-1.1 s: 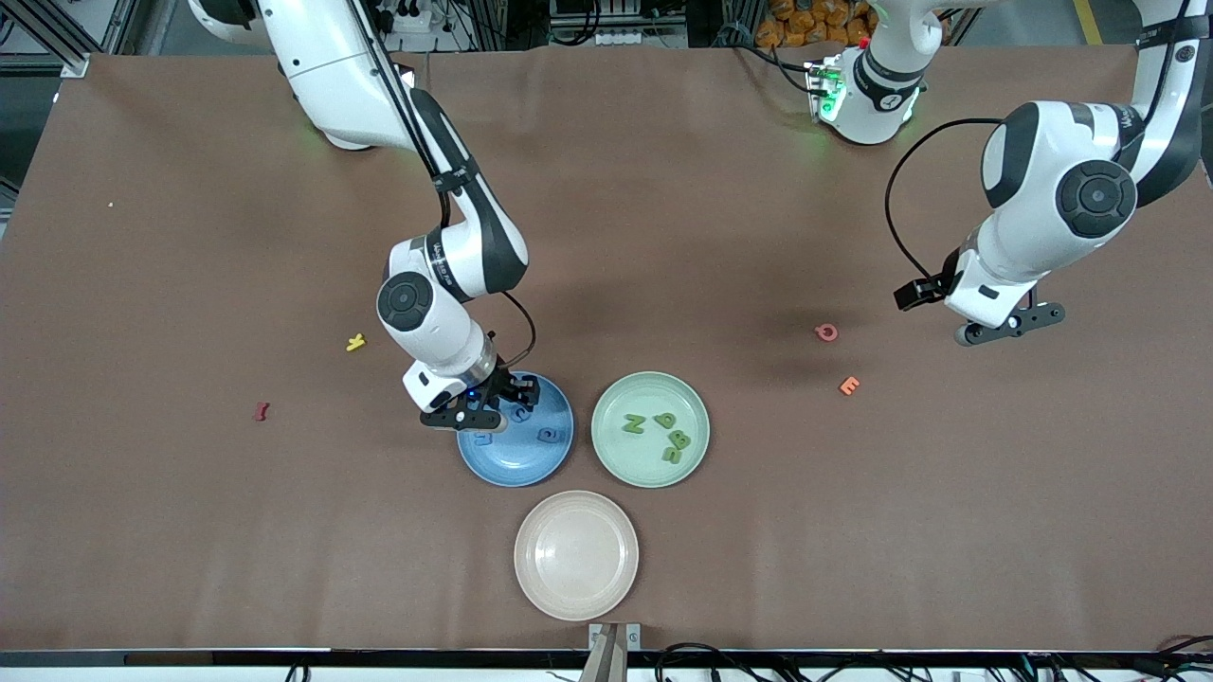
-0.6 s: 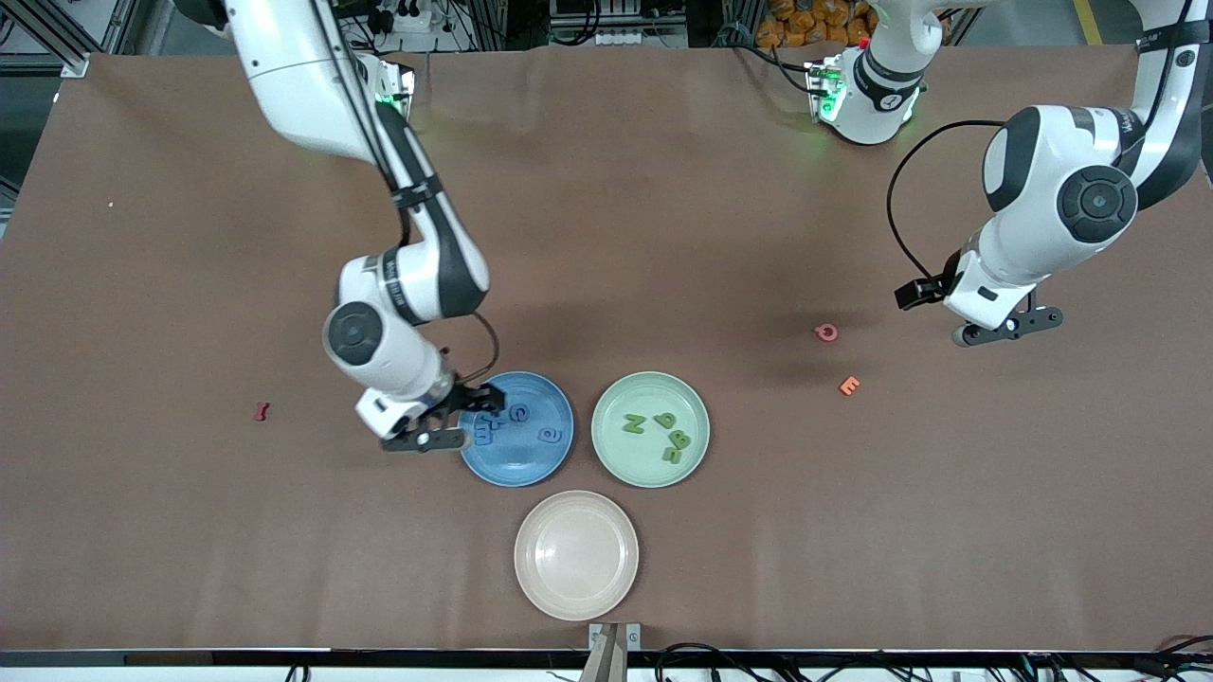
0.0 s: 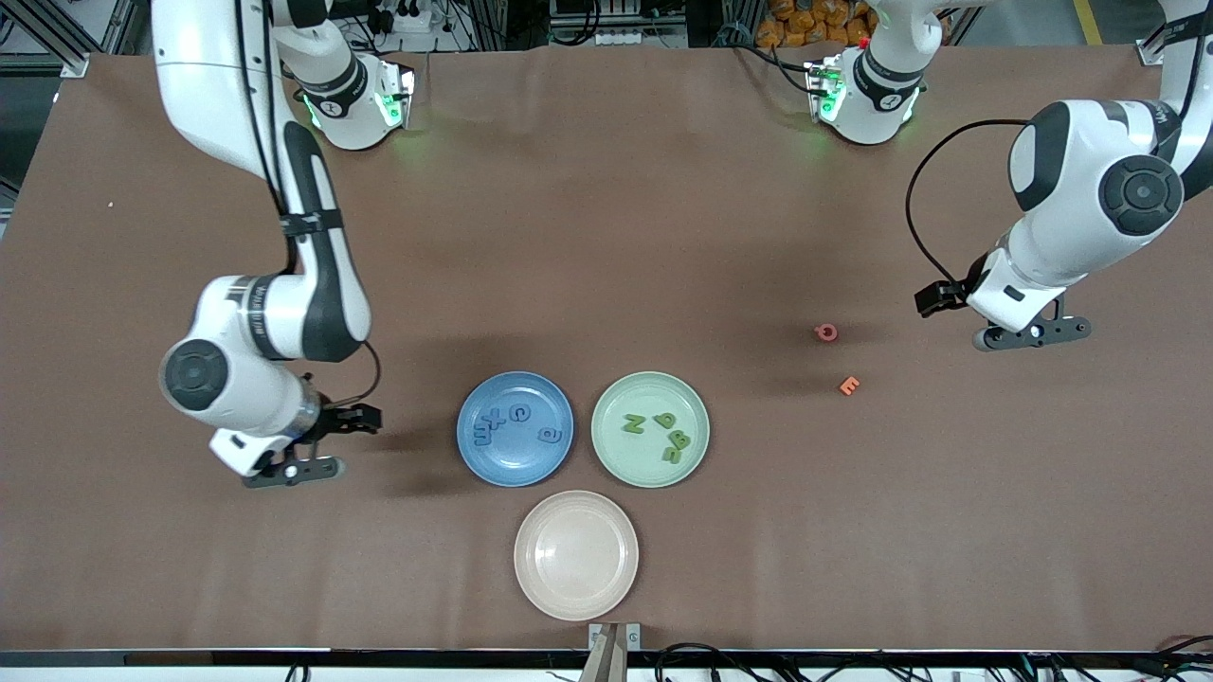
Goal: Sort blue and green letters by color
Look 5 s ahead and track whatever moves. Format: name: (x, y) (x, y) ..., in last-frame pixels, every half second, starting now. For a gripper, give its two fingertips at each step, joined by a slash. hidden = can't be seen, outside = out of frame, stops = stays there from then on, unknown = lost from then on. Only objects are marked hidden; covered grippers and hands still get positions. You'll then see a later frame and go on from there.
robot's left gripper: (926, 313)/(985, 306) (944, 326)/(1007, 320) (969, 326)/(1040, 328) (994, 325)/(1070, 327) (1016, 313)/(1093, 315) (1011, 311)/(1090, 316) (995, 304)/(1073, 311) (990, 291)/(1070, 299) stops
robot's right gripper: (314, 436)/(369, 428) (225, 425)/(289, 419) (134, 402)/(207, 398) (73, 369)/(157, 367) (40, 282)/(124, 293) (34, 268)/(114, 281) stops

